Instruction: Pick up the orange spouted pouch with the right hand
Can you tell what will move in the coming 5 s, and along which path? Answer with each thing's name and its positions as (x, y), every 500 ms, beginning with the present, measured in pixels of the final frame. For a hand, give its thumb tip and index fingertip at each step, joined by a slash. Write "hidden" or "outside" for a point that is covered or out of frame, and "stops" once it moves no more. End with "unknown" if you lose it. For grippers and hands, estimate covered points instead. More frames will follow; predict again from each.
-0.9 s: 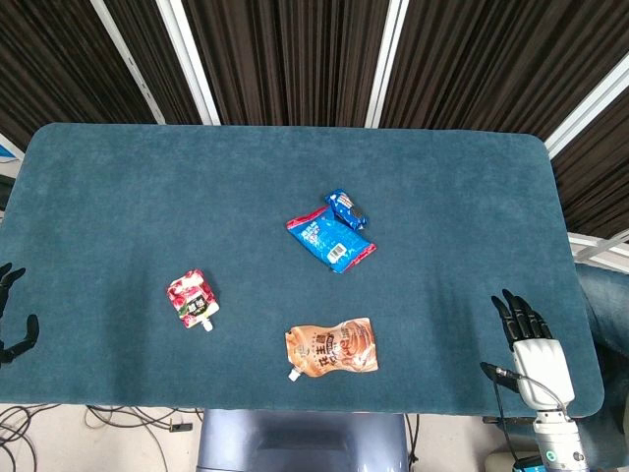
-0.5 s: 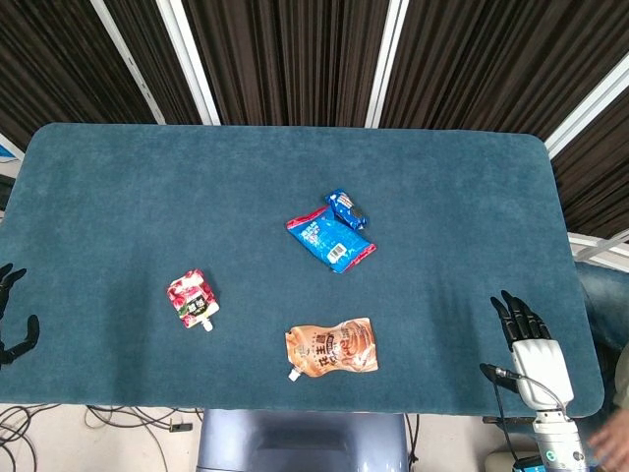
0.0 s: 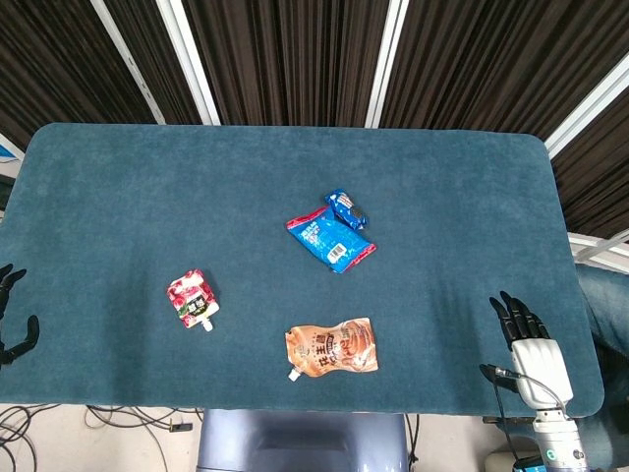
orange spouted pouch: (332, 348) (332, 348) (332, 348) (332, 348) (332, 348) (332, 348) (332, 348) (330, 347) (329, 346) (329, 350) (326, 359)
right robot hand: (481, 367)/(490, 298) (473, 377)/(479, 307) (434, 402)/(418, 331) (383, 380)/(361, 314) (353, 381)/(322, 319) (340, 384)/(310, 322) (335, 378)/(305, 325) (329, 372)/(303, 326) (324, 368)/(306, 325) (323, 367)/(309, 333) (320, 365)/(312, 343)

